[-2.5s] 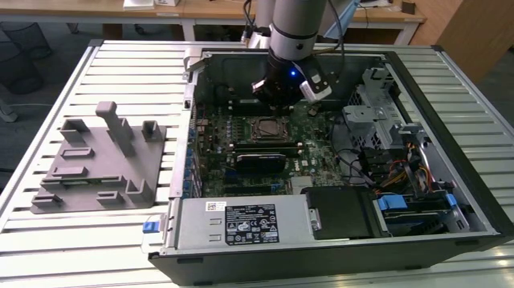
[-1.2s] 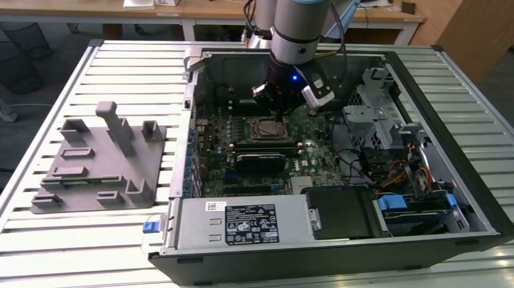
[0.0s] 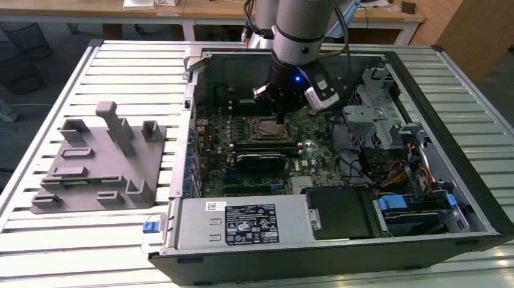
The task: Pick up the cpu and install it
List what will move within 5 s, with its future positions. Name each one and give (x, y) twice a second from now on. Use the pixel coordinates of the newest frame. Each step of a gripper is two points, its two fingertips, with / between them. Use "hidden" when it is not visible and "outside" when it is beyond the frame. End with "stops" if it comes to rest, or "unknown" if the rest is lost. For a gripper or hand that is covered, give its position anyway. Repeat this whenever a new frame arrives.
gripper: (278, 126)/(278, 126) (276, 126)/(276, 126) (276, 127)/(276, 127) (276, 129)/(276, 129) (275, 131)/(275, 131) (274, 133)/(274, 133) (273, 135)/(273, 135) (270, 136)/(270, 136) (268, 137)/(268, 137) stops

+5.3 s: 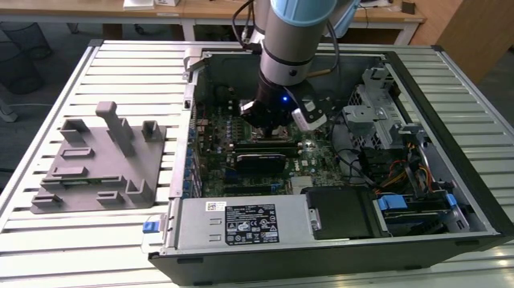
gripper: (266, 138)/(266, 138) (263, 138)/(263, 138) (261, 137)/(261, 138) (261, 139)/(261, 139) (259, 140)/(259, 140) (257, 142)/(257, 142) (257, 143)/(256, 143) stops

